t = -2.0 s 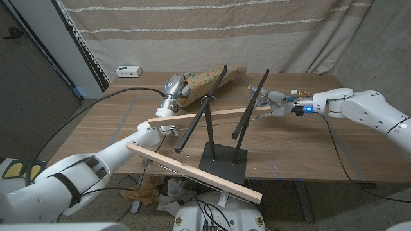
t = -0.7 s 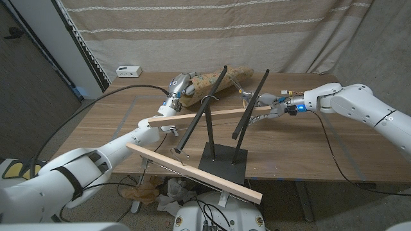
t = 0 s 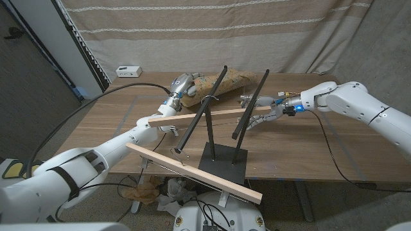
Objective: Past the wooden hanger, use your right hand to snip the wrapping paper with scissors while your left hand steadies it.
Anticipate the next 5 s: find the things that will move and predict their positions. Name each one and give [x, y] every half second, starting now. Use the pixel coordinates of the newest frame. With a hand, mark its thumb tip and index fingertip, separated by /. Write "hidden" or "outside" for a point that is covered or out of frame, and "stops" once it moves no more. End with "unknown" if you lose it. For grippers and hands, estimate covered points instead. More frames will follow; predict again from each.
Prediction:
grey and yellow scissors: [243, 99] [246, 99] [247, 100] [246, 101] [247, 102] [247, 103] [247, 102] [246, 101] [251, 98] [255, 97] [256, 98]
right robot hand: [241, 97]/[240, 104] [241, 96]/[243, 105] [242, 94]/[243, 105] [244, 92]/[243, 105] [246, 92]/[244, 106] [248, 92]/[245, 106] [249, 92]/[244, 106] [250, 92]/[242, 105] [254, 95]/[246, 105] [257, 99]/[249, 107] [257, 100]/[250, 108]

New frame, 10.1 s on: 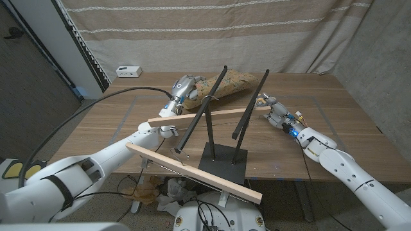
grey and yellow scissors: [260, 98] [263, 94] [263, 93] [264, 91] [264, 91] [266, 90] stops
right robot hand: [262, 96]/[256, 103] [266, 91]/[257, 101] [266, 90]/[258, 100] [266, 90]/[258, 100] [265, 90]/[258, 99] [265, 90]/[258, 99] [266, 90]/[258, 98] [266, 90]/[258, 98] [266, 90]/[257, 98] [266, 90]/[256, 95] [266, 89]/[255, 91]

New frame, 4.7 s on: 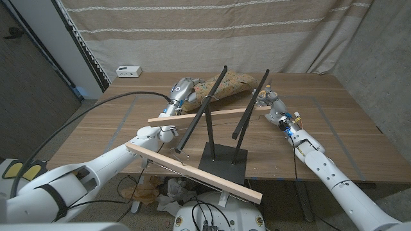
grey and yellow scissors: [266, 89] [268, 88] [267, 88] [268, 87] [268, 87] [268, 83] [268, 80] [269, 78] [270, 78] stops
right robot hand: [265, 90]/[254, 93] [266, 89]/[255, 89] [266, 89]/[254, 89] [266, 89]/[254, 89] [266, 88]/[255, 89] [266, 85]/[255, 87] [265, 82]/[254, 85] [266, 81]/[256, 84] [267, 82]/[258, 84] [267, 82]/[260, 85] [269, 82]/[262, 85]

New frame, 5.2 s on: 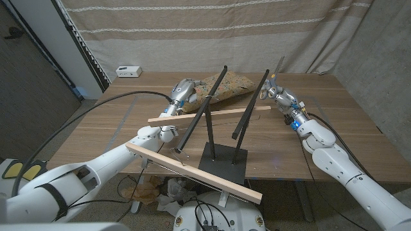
grey and yellow scissors: [273, 78] [273, 79] [275, 78] [277, 77] [279, 77] [281, 77] [281, 79] [280, 81] [277, 81] [275, 81] [273, 81]
right robot hand: [270, 82]/[263, 85] [271, 82]/[264, 82] [273, 82]/[265, 84] [275, 82]/[265, 87] [277, 82]/[267, 87] [279, 83]/[267, 88] [279, 85]/[268, 90] [277, 86]/[266, 91] [274, 86]/[265, 90] [272, 87]/[263, 88] [270, 87]/[263, 87]

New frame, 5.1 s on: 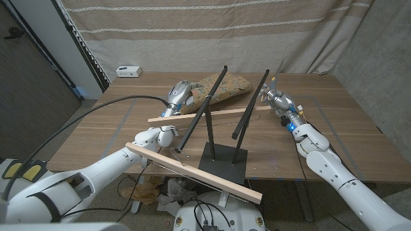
grey and yellow scissors: [273, 81] [273, 80] [271, 79] [267, 78] [265, 82] [264, 87] [263, 92] [263, 90] [263, 89] stops
right robot hand: [270, 87]/[263, 87] [270, 87]/[263, 86] [269, 85]/[259, 83] [269, 80]/[258, 83] [269, 79]/[256, 84] [270, 79]/[255, 86] [270, 79]/[254, 87] [267, 83]/[254, 89] [264, 88]/[254, 91] [263, 91]/[255, 92] [263, 91]/[256, 91]

